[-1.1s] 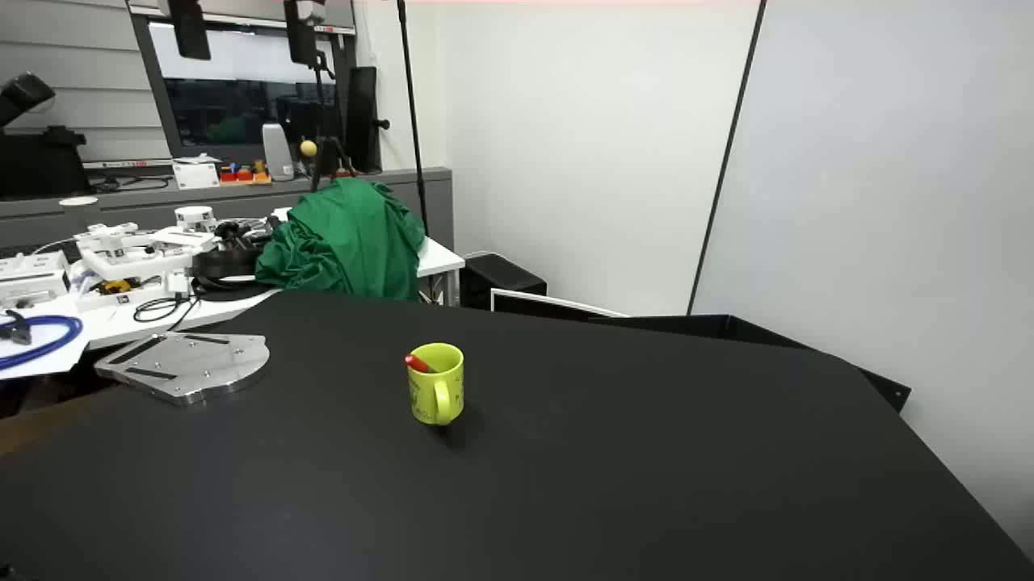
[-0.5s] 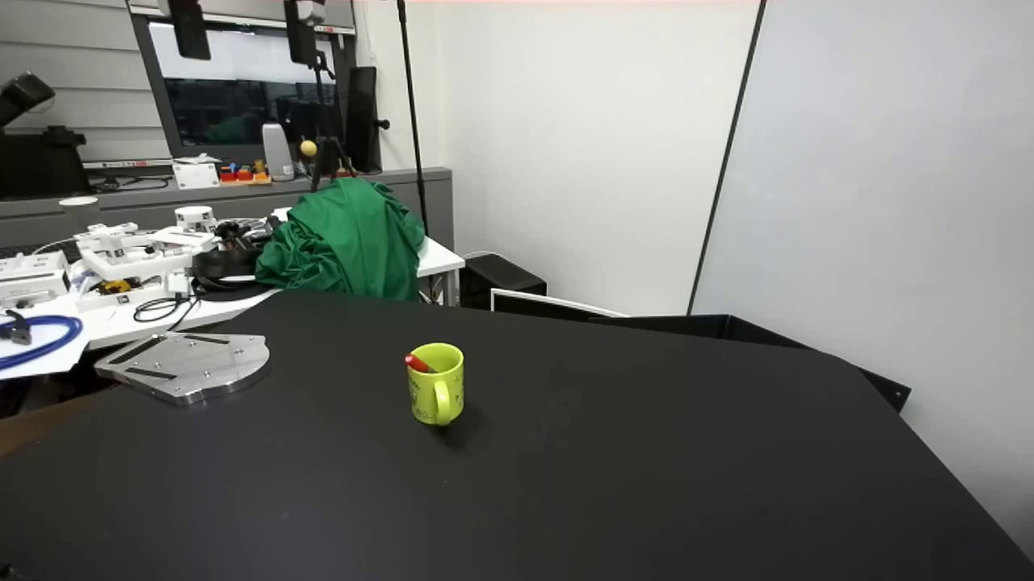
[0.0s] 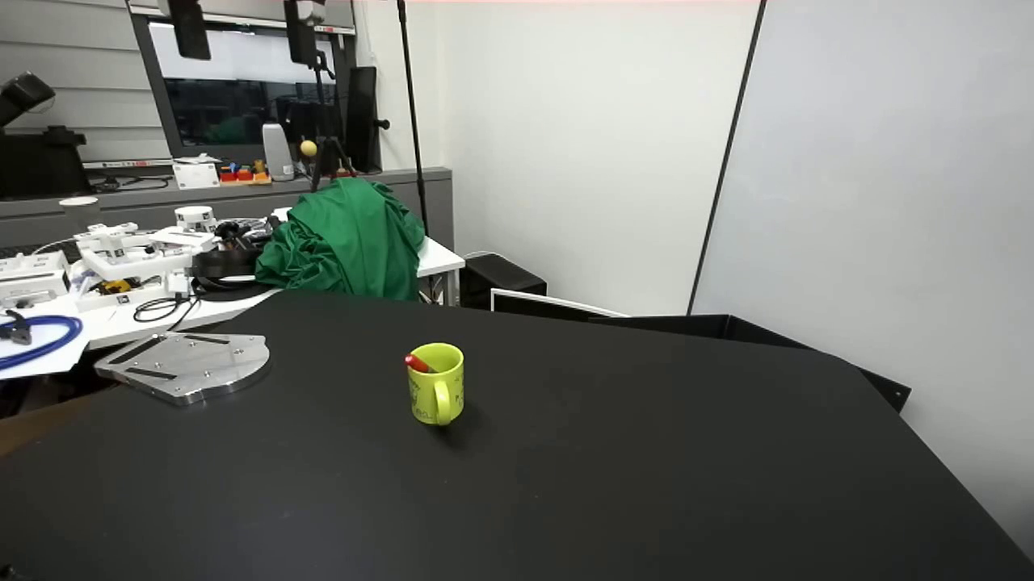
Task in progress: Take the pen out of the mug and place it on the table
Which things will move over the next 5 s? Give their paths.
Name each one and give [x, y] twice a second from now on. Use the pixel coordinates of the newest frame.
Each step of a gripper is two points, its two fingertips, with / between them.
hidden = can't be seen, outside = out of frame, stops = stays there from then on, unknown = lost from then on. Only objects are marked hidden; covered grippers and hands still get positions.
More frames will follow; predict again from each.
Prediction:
gripper: [305, 61]/[204, 56] [309, 65]/[210, 60] [426, 126]/[347, 121] [500, 193]/[436, 187] [506, 243]/[451, 234] [469, 278]/[423, 263] [435, 309]/[398, 288] [424, 340]/[392, 315] [426, 353]/[397, 324] [428, 360]/[399, 330] [424, 371]/[395, 340]

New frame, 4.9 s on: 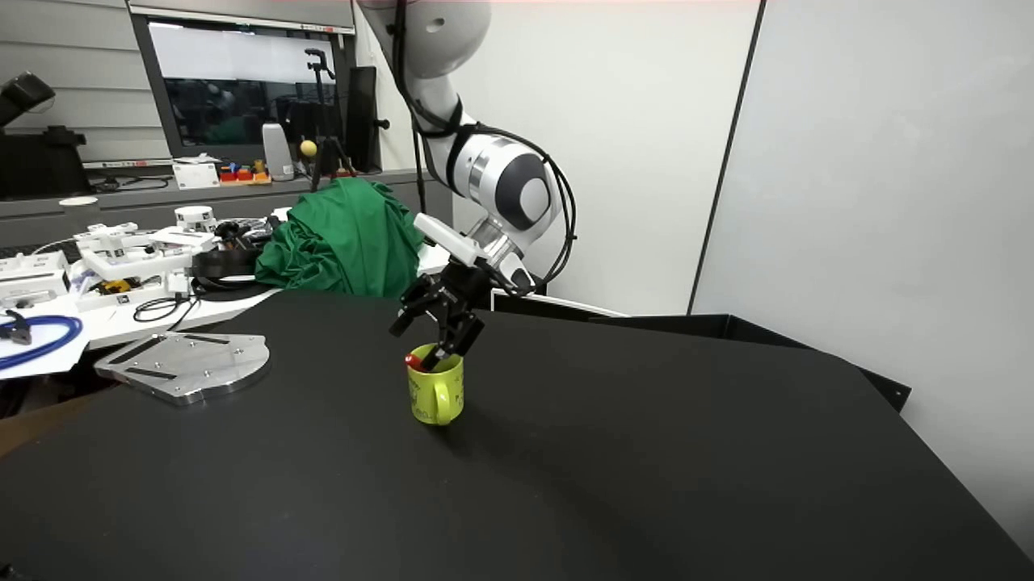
gray pen with red cap: [430, 379] [430, 379] [429, 376] [428, 373] [428, 319] [477, 280] [512, 310] [542, 356] [572, 402] [572, 413] [572, 424]
gripper: [425, 369]/[395, 338] [422, 375]/[394, 345] [412, 375]/[398, 359] [407, 366]/[400, 358] [409, 310]/[402, 302] [450, 264]/[441, 256] [547, 293]/[534, 288] [571, 348]/[558, 343] [568, 423]/[555, 418] [573, 447]/[548, 437] [607, 354]/[556, 338]

